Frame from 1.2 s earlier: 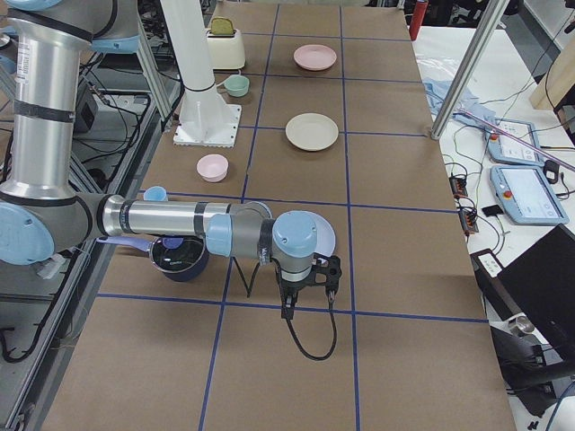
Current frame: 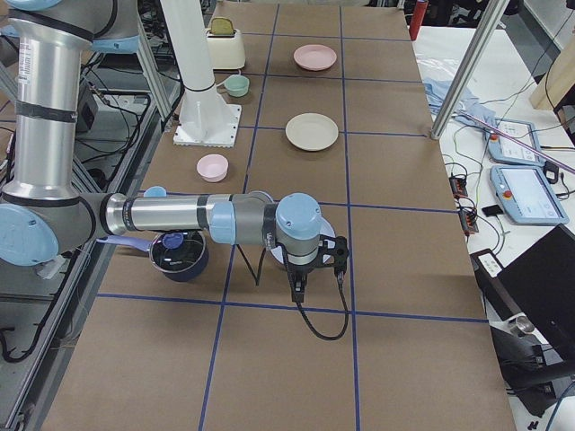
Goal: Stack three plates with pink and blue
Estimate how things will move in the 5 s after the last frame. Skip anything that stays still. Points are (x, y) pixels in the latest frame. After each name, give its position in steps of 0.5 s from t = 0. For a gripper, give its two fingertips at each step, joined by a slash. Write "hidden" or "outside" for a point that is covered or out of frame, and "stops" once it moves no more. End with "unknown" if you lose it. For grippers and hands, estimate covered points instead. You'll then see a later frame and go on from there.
pink plate: (315, 57) (315, 57) (315, 57) (315, 57) (315, 57) (319, 56) (323, 54) (327, 52) (323, 61) (318, 72) (314, 80)
robot's left gripper: outside/(329, 5) (330, 15)/(327, 20) (319, 34)/(319, 39) (314, 46)/(314, 52) (313, 52)/(312, 54) (312, 52)/(312, 53) (316, 45)/(316, 45) (324, 40)/(324, 40) (315, 59)/(315, 59) (309, 70)/(309, 70) (308, 71)/(308, 71)
robot's right gripper: (302, 264)/(299, 296) (304, 260)/(302, 292) (306, 258)/(306, 290) (308, 260)/(310, 291) (309, 257)/(311, 289) (309, 255)/(311, 286) (307, 251)/(310, 281) (311, 255)/(313, 283) (306, 259)/(309, 284) (301, 260)/(304, 284) (300, 268)/(301, 278)

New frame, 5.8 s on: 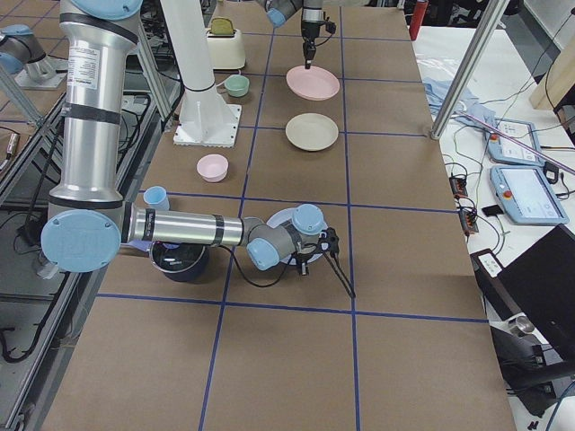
pink plate: (313, 83) (312, 101) (312, 119) (312, 124) (312, 128) stops
light blue plate: (297, 236) (305, 218) (312, 200) (317, 190) (322, 179) (324, 162) (322, 141) (317, 131) (311, 127) stops
robot's left gripper: (304, 78)/(305, 78) (299, 96)/(299, 96) (304, 109)/(304, 109) (305, 112)/(306, 112) (303, 107)/(308, 111) (312, 90)/(315, 96) (320, 68)/(319, 76) (321, 63)/(319, 70) (321, 63)/(319, 70) (321, 63)/(318, 71) (326, 51)/(322, 59)
robot's right gripper: (299, 259)/(299, 261) (307, 238)/(308, 239) (317, 224)/(317, 226) (318, 220)/(318, 221) (323, 209)/(323, 210) (328, 184)/(328, 185) (325, 160)/(325, 161) (314, 143)/(314, 144) (311, 141)/(310, 143) (314, 133)/(313, 149) (328, 143)/(326, 163)

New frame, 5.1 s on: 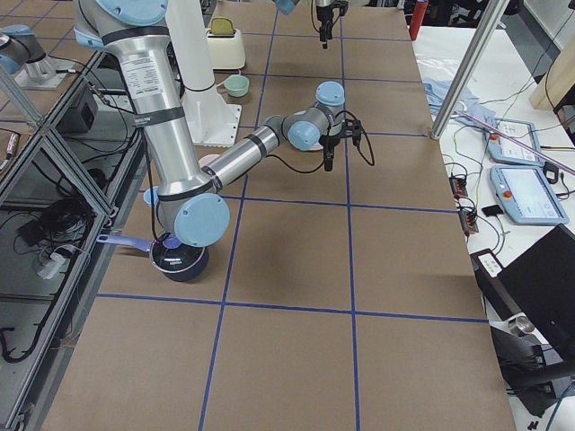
robot's left gripper: (328, 46)/(324, 54) (338, 14)/(331, 24) outside/(328, 9) outside/(325, 8) outside/(321, 4) outside/(318, 5) outside/(318, 6) stops
robot's right gripper: (328, 150)/(328, 169) (323, 196)/(329, 217) (304, 233)/(310, 258) (299, 250)/(302, 276) (297, 260)/(295, 289) (300, 267)/(294, 298) stops

